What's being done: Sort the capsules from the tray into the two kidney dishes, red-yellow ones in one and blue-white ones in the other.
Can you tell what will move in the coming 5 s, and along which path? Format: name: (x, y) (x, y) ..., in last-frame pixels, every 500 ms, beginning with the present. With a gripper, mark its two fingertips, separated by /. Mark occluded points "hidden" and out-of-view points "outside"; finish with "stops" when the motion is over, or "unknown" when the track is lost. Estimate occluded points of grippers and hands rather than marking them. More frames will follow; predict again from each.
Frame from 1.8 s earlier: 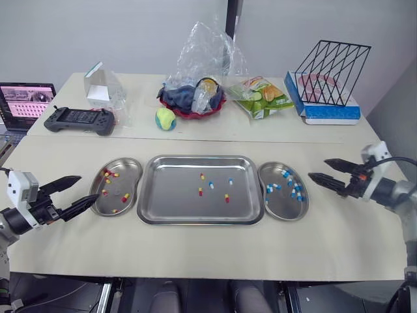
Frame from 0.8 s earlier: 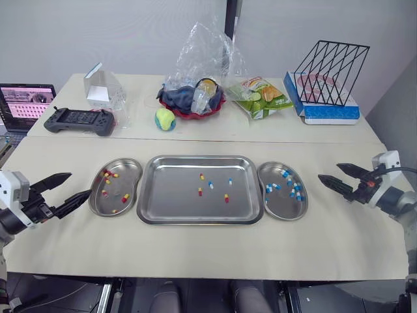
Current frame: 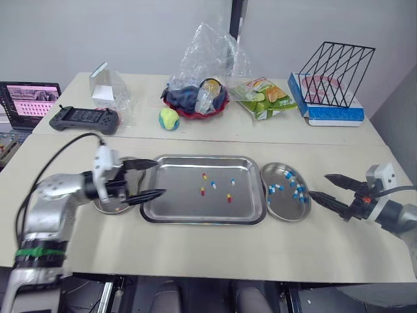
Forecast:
left gripper: (158, 163)/(166, 190) (192, 171)/(191, 197) (209, 182)/(205, 202) (211, 188)/(208, 202) (212, 191)/(210, 201) (209, 190)/(208, 199) (205, 192)/(205, 197) (203, 191)/(203, 196) (203, 191)/(204, 196) (192, 184)/(192, 187) (146, 165)/(146, 168)
right gripper: (324, 175)/(308, 192) (328, 183)/(311, 199) (333, 189)/(313, 203) (336, 189)/(314, 203) (338, 188)/(316, 201) (338, 188)/(315, 201) (334, 187)/(312, 200) (329, 187)/(308, 201) (327, 185)/(307, 200) (326, 180)/(306, 196) (316, 169)/(300, 189)

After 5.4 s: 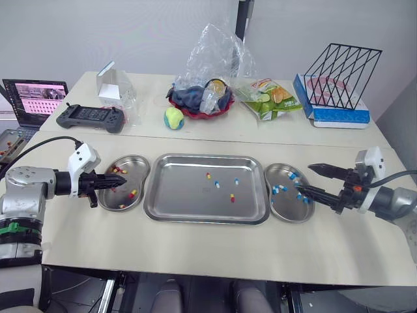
red-yellow capsule: hidden (124, 183) (128, 174) (132, 166) (135, 162) (136, 162) (127, 168) hidden hidden hidden hidden
red-yellow capsule: (208, 176) (207, 175) (207, 176) (207, 176) (207, 176) (208, 176) (199, 177) (202, 177) (205, 177) (206, 177) (208, 179)
left gripper: (126, 179)/(126, 182) (106, 162)/(115, 174) (85, 172)/(102, 182) (63, 182)/(88, 190) (64, 176)/(91, 186) (80, 159)/(105, 172) (156, 145)/(167, 168) (190, 158)/(195, 181) (204, 167)/(206, 186) (208, 171)/(210, 188) (208, 176)/(209, 185)
right gripper: (308, 166)/(295, 186) (307, 168)/(295, 188) (315, 166)/(300, 184) (324, 164)/(305, 181) (329, 167)/(309, 181) (331, 173)/(311, 184) (335, 188)/(315, 200) (339, 191)/(317, 203) (342, 193)/(319, 205) (343, 193)/(320, 206) (340, 191)/(316, 203)

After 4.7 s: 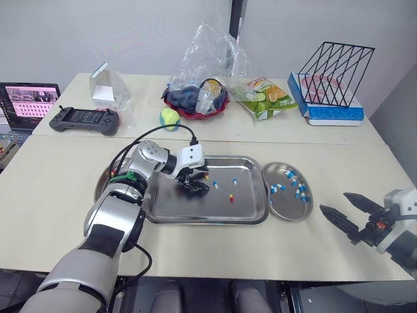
red-yellow capsule: (207, 177) (208, 181) (209, 182) (203, 175) (161, 176) (135, 177) (134, 179) (133, 180) (131, 181) stops
left gripper: (208, 171)/(210, 188) (208, 179)/(208, 184) (208, 180)/(208, 184) (202, 173)/(203, 177) (159, 175)/(160, 178) (123, 176)/(127, 180) (96, 177)/(107, 182) (69, 177)/(88, 184) (57, 177)/(79, 184) (62, 178)/(82, 188) (72, 175)/(90, 189)
right gripper: (343, 193)/(319, 205) (338, 190)/(314, 202) (336, 189)/(313, 201) (330, 186)/(309, 199) (324, 182)/(304, 196) (323, 178)/(304, 192) (332, 176)/(311, 189) (341, 174)/(319, 185) (345, 173)/(323, 183) (346, 170)/(324, 181) (343, 169)/(323, 181)

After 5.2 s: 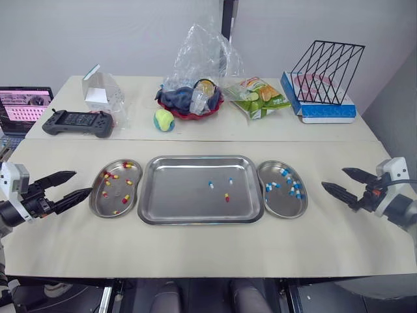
blue-white capsule: (211, 185) (210, 185) (209, 185) (207, 185) hidden hidden hidden (269, 159) (270, 169) (269, 175) (267, 175)
left gripper: (77, 172)/(93, 188) (102, 170)/(111, 191) (91, 178)/(104, 200) (85, 186)/(100, 208) (85, 189)/(101, 211) (85, 190)/(101, 212) (91, 186)/(106, 209) (99, 182)/(113, 204) (100, 178)/(115, 199) (85, 173)/(103, 191) (63, 174)/(85, 187)
right gripper: (341, 169)/(321, 182) (323, 168)/(304, 185) (265, 165)/(246, 181) (222, 168)/(205, 186) (206, 184)/(197, 193) (204, 186)/(201, 191) (230, 174)/(228, 178) (263, 160)/(261, 164) (282, 161)/(276, 166) (335, 144)/(311, 154) (364, 156)/(337, 162)

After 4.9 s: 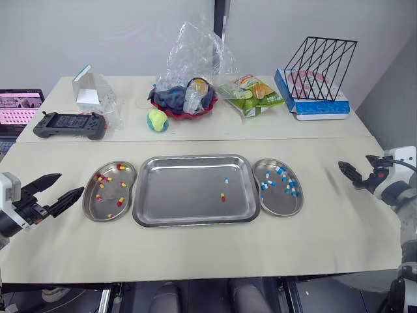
red-yellow capsule: (121, 168) (122, 168) (124, 168) hidden hidden (136, 164) (135, 164) (135, 164) (137, 164) (136, 164) hidden
red-yellow capsule: (123, 184) (124, 184) (125, 184) (131, 182) hidden hidden hidden (136, 180) (137, 179) (136, 179) hidden
blue-white capsule: (267, 175) (268, 175) (269, 176) (274, 177) (275, 177) (279, 178) stops
red-yellow capsule: (223, 197) (223, 198) (224, 198) (228, 198) (229, 198) (233, 199) (233, 199) (233, 198) (233, 198) (233, 198) hidden
left gripper: (62, 174)/(84, 187) (67, 172)/(89, 185) (71, 171)/(93, 183) (137, 160)/(153, 178) (197, 173)/(205, 196) (222, 180)/(224, 205) (233, 187)/(233, 207) (236, 192)/(237, 206) (236, 196)/(237, 202) (215, 187)/(216, 191) (167, 164)/(167, 166)
right gripper: (366, 156)/(338, 162) (357, 155)/(331, 162) (348, 155)/(324, 163) (330, 171)/(313, 184) (334, 182)/(317, 196) (341, 186)/(321, 200) (342, 189)/(322, 203) (342, 189)/(321, 202) (343, 185)/(321, 198) (335, 182)/(316, 196) (325, 174)/(308, 189)

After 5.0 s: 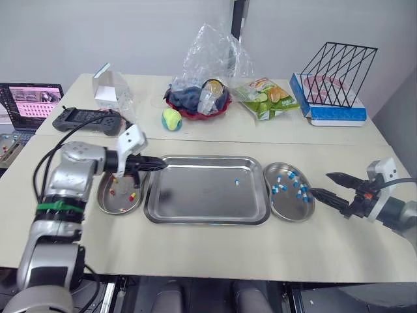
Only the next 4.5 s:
red-yellow capsule: hidden (130, 183) (113, 192) (110, 193) (111, 193) (108, 194) stops
left gripper: (167, 164)/(167, 166) (130, 176)/(132, 181) (91, 167)/(109, 178) (34, 176)/(59, 183) (29, 180)/(56, 186) (37, 179)/(63, 187) (53, 176)/(74, 190) (70, 178)/(86, 195) (71, 174)/(89, 193) (71, 170)/(89, 188)
right gripper: (325, 174)/(308, 189) (320, 171)/(303, 186) (323, 169)/(306, 184) (340, 163)/(320, 175) (348, 161)/(326, 172) (347, 159)/(325, 171) (321, 156)/(302, 171) (253, 158)/(241, 174) (221, 174)/(217, 187) (222, 173)/(225, 189)

